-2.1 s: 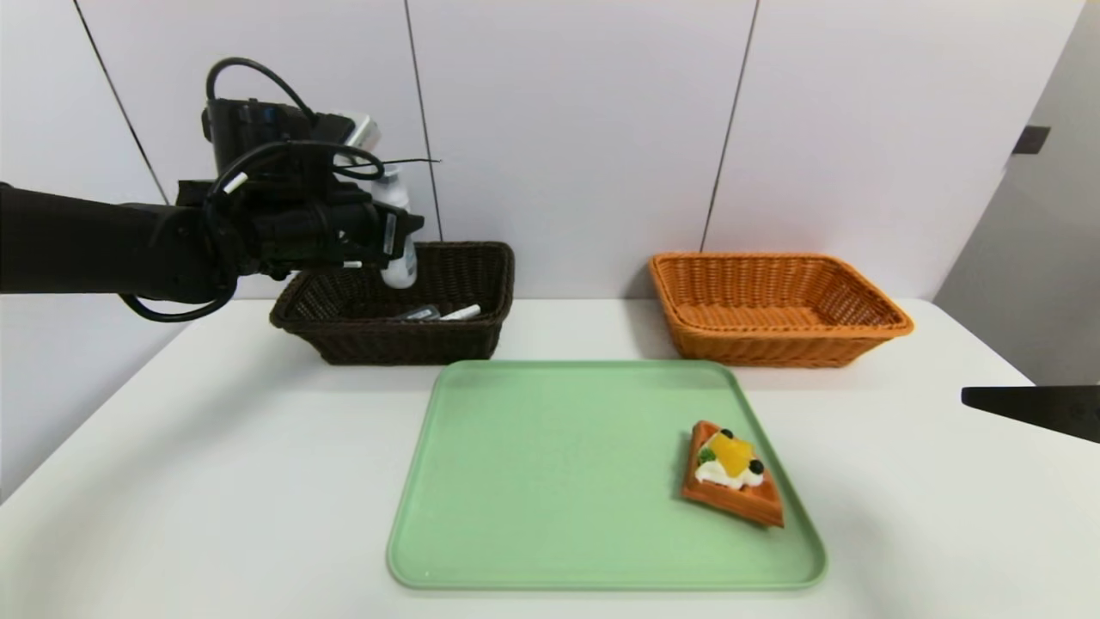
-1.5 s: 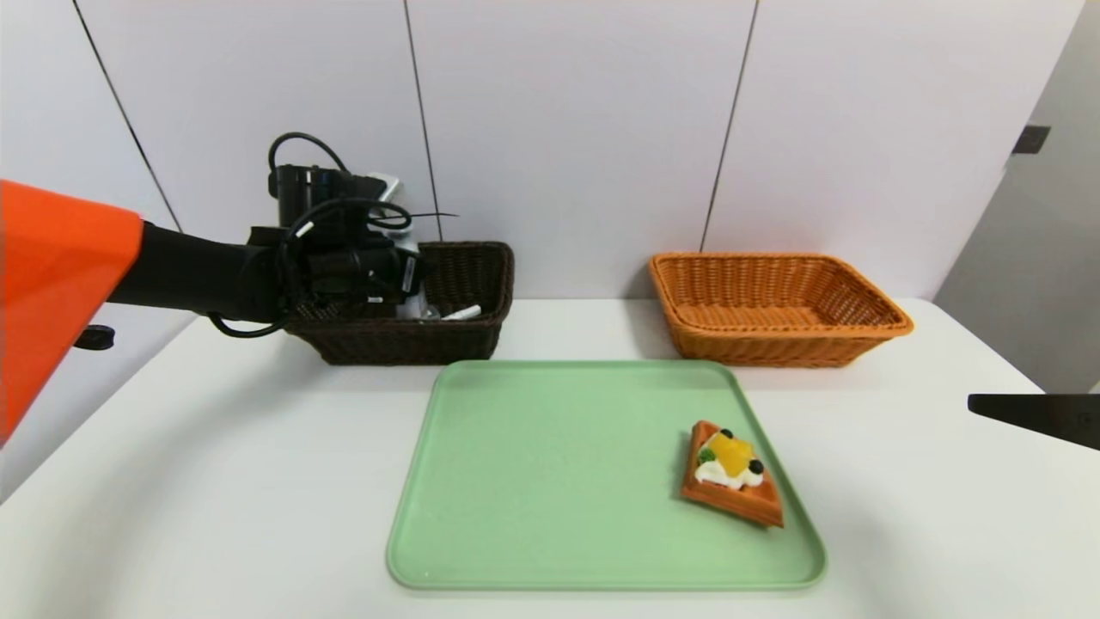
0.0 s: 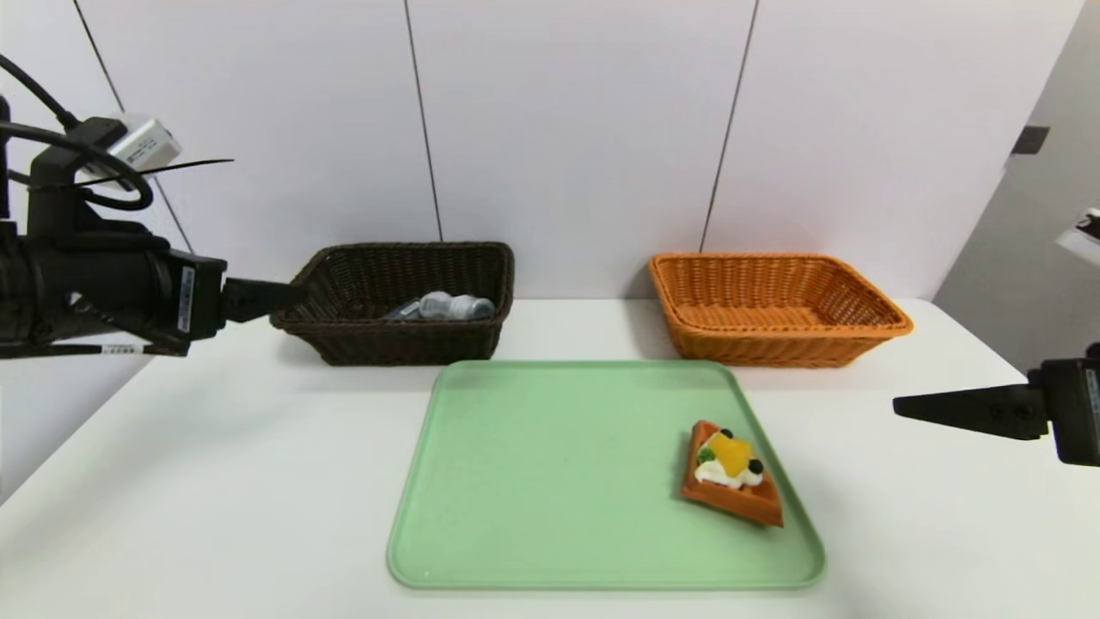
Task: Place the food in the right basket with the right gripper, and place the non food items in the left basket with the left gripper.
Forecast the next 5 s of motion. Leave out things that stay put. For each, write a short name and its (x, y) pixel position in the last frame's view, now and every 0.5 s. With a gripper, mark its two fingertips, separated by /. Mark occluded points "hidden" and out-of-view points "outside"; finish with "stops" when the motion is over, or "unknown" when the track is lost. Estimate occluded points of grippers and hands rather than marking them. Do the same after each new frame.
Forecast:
toy waffle with fruit topping: (731, 475) (731, 475) (731, 475) (731, 475) (731, 475) (731, 475) (731, 475) (724, 475) (717, 469) (723, 419) (744, 331)
robot's left gripper: (227, 268)/(306, 289) (272, 328)/(342, 379) (340, 373)/(400, 459) (349, 380)/(407, 472) stops
robot's right gripper: (904, 409)/(980, 400) (829, 411)/(899, 393) (751, 432)/(820, 407) (728, 458)/(801, 426) (713, 469)/(788, 436) (692, 481)/(764, 447) (693, 492)/(765, 456) (688, 503)/(758, 465) (706, 493)/(743, 474) (708, 439)/(744, 423) (727, 342)/(765, 331)

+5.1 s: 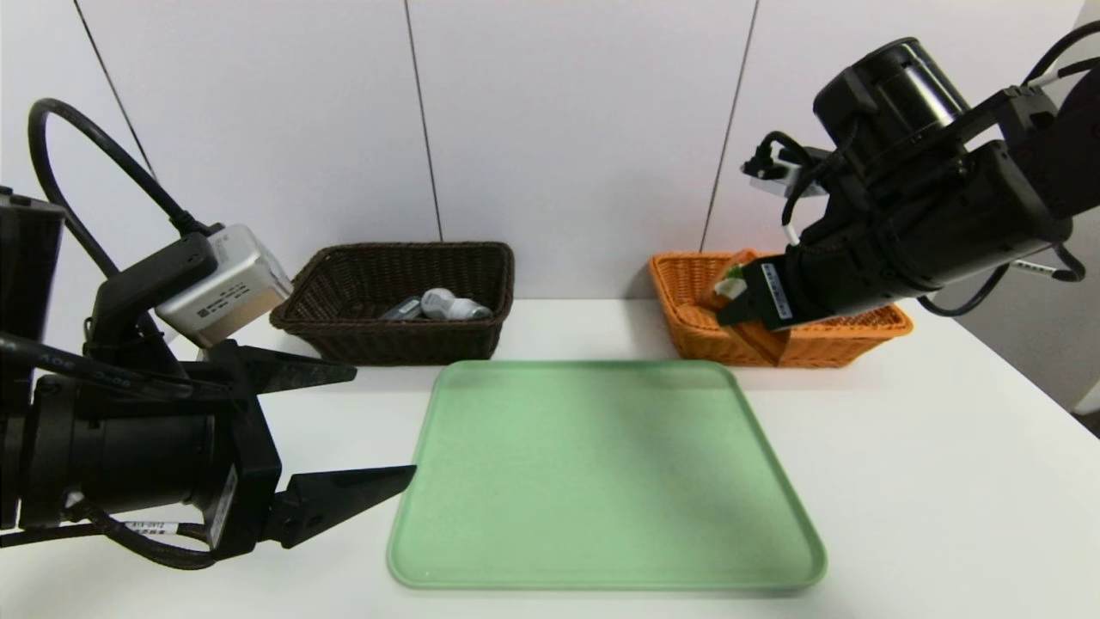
toy waffle with fruit topping: (749, 308) (753, 282) (754, 279) (753, 292) (748, 306) (730, 304) (717, 304) stops
robot's left gripper: (350, 378)/(408, 469) (352, 381)/(410, 471) (352, 384)/(410, 473) (352, 386)/(410, 474) (352, 384)/(410, 472) (329, 375)/(389, 462) (217, 347)/(301, 412) (74, 358)/(198, 404) outside/(77, 473) outside outside
robot's right gripper: (731, 322)/(770, 313) (738, 288)/(774, 284) (738, 281)/(771, 279) (734, 296)/(778, 293) (731, 300)/(789, 298) (749, 278)/(818, 275) (822, 246)/(915, 248) (953, 308)/(1077, 318) outside outside outside

